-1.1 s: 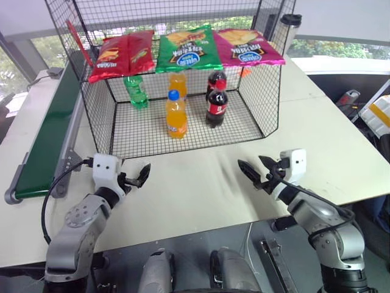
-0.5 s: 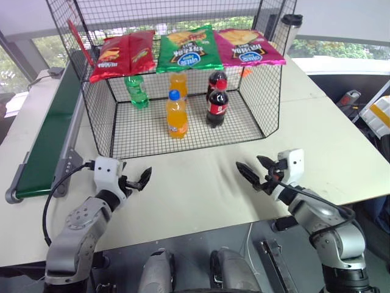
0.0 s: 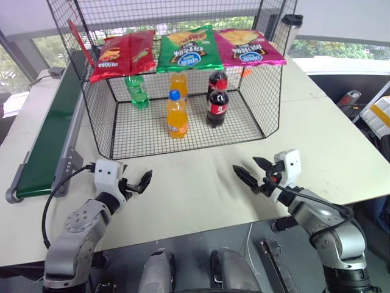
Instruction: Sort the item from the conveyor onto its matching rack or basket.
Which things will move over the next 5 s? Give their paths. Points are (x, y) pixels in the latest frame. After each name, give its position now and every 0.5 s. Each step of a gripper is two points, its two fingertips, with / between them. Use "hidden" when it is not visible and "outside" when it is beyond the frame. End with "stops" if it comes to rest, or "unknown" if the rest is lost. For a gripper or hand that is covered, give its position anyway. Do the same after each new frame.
green soda bottle with yellow cap: hidden hidden (65, 60) (60, 70) (51, 85) (40, 109) (29, 134) (23, 146) (40, 129) (125, 123) (142, 121)
left gripper: (127, 164)/(152, 170) (99, 155)/(128, 156) (66, 150)/(99, 148) (36, 157)/(71, 153) (17, 161)/(53, 157) (20, 159)/(56, 155) (24, 157)/(59, 154) (30, 151)/(63, 149) (41, 136)/(78, 135) (122, 132)/(153, 134) (136, 128)/(162, 129)
right gripper: (232, 165)/(252, 157) (224, 168)/(242, 152) (215, 170)/(232, 147) (210, 168)/(226, 145) (206, 170)/(220, 147) (202, 182)/(212, 155) (195, 184)/(204, 154) (198, 183)/(208, 154) (202, 177)/(213, 149) (206, 167)/(222, 144) (214, 166)/(232, 147)

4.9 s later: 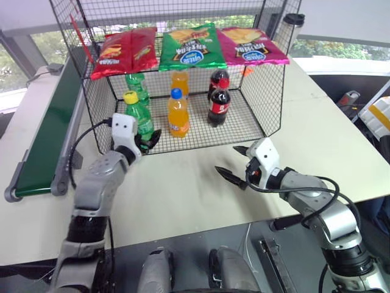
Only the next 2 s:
green soda bottle with yellow cap: (140, 121) (151, 121) stops
left gripper: (134, 128)/(161, 129) (143, 128)/(168, 128) (142, 121)/(167, 121) (135, 133)/(161, 135) (130, 153)/(157, 156)
right gripper: (214, 166)/(233, 147) (210, 164)/(229, 145) (209, 163)/(227, 144) stops

